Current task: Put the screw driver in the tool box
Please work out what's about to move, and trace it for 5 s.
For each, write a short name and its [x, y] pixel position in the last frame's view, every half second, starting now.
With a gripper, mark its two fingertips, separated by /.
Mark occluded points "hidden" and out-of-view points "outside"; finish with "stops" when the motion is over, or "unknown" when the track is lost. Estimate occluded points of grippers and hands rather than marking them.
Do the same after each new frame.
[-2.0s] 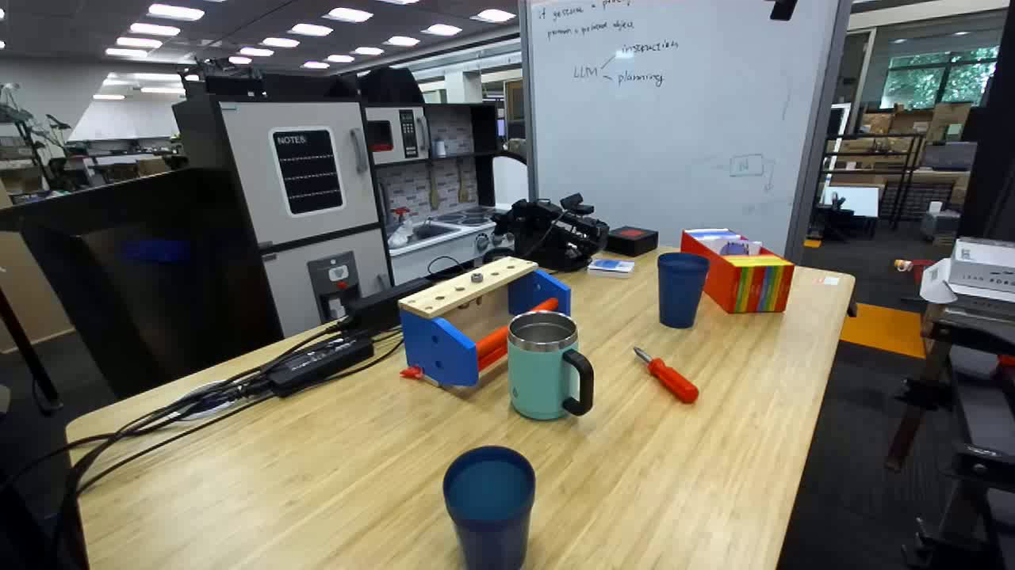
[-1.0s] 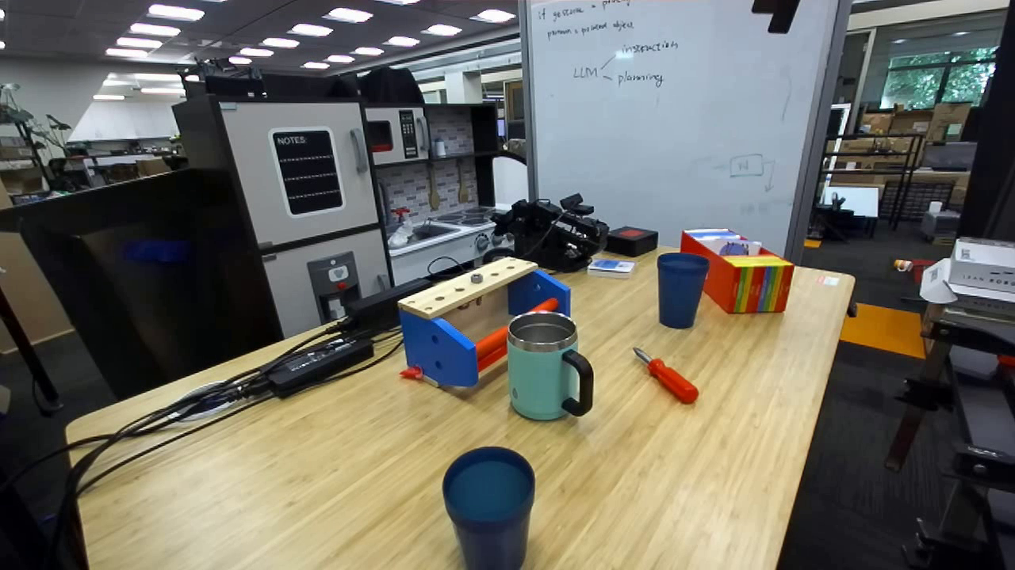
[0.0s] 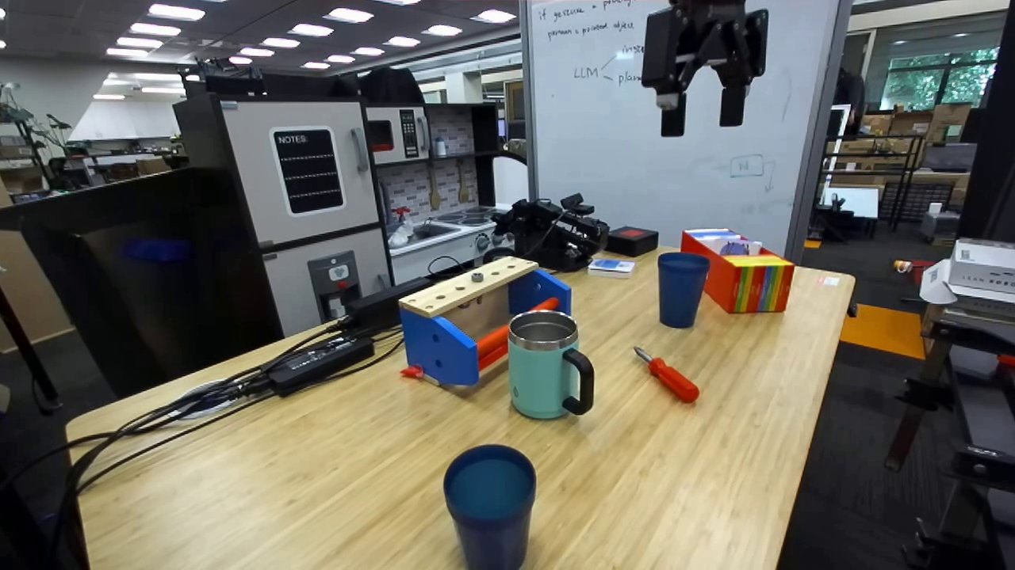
black two-finger gripper: [672, 133]/[731, 124] [655, 181]/[723, 172] [638, 229]/[715, 220] [641, 313]/[716, 300] [690, 379]/[754, 358] [672, 363]/[730, 352] [679, 376]/[739, 363] [682, 381]/[743, 367] [667, 377]/[731, 366] [662, 393]/[725, 379] [669, 400]/[706, 387]

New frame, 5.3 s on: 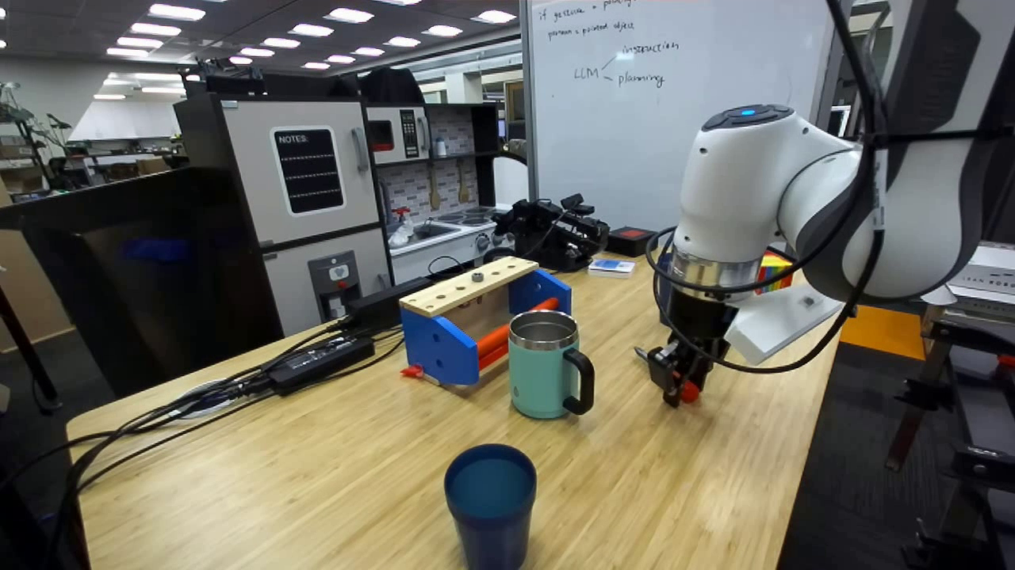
red-handled screwdriver: [668, 377] [655, 382] [669, 379] [686, 322] [677, 274] [690, 243] [694, 247] [698, 250] [687, 230] [652, 191] [608, 169]
black two-finger gripper: [672, 404]/[696, 391] [674, 406]/[688, 396] [690, 400]/[703, 391] [699, 335]/[717, 331] [687, 279]/[707, 280] [698, 241]/[719, 247] [703, 242]/[724, 252] [707, 244]/[728, 255] [696, 221]/[714, 235] [658, 173]/[672, 192] [613, 143]/[622, 165]

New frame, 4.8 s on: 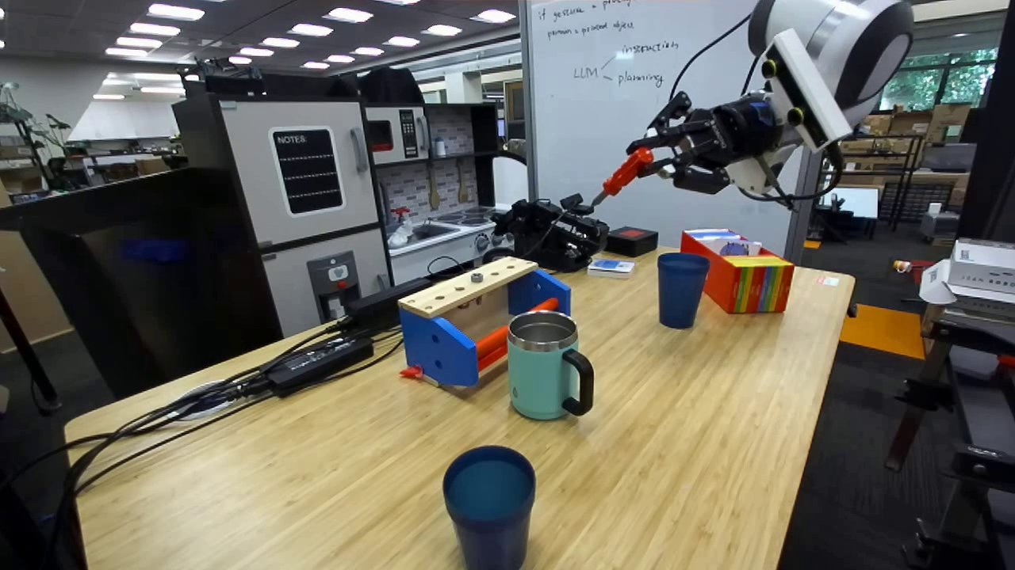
red-handled screwdriver: [625, 174] [582, 162] [548, 156] [541, 165] [544, 168] [554, 184] [561, 206] [554, 224] [550, 234] [550, 232] [546, 218]
black two-finger gripper: [630, 150]/[641, 173] [587, 132]/[594, 152] [554, 121]/[557, 140] [546, 130]/[549, 147] [548, 133]/[551, 150] [559, 149]/[561, 162] [564, 173]/[564, 180] [551, 190]/[551, 197] [542, 201]/[542, 207] [542, 199]/[542, 205] [538, 184]/[538, 191]

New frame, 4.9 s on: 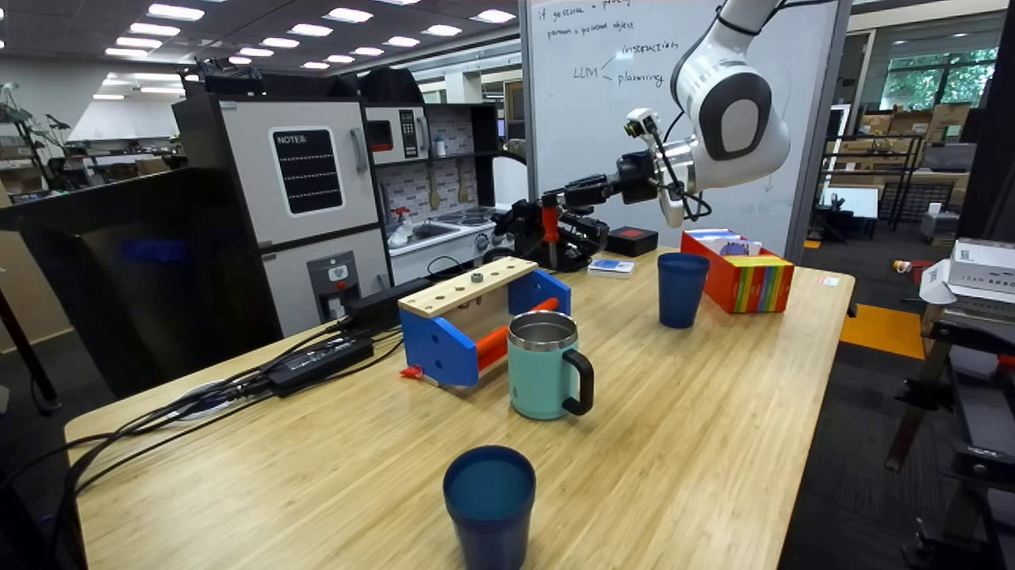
red-handled screwdriver: [550, 230] [534, 189] [520, 182] [512, 202] [505, 221] [504, 229] [510, 230] [509, 235] [506, 241] [514, 252] [509, 255]
black two-finger gripper: [542, 196]/[542, 203] [527, 155]/[527, 162] [511, 146]/[512, 154] [504, 165]/[506, 173] [497, 186]/[499, 194] [495, 194]/[497, 201] [503, 195]/[505, 202] [501, 200]/[502, 207] [497, 207]/[498, 213] [493, 217]/[521, 214] [500, 205]/[524, 201]

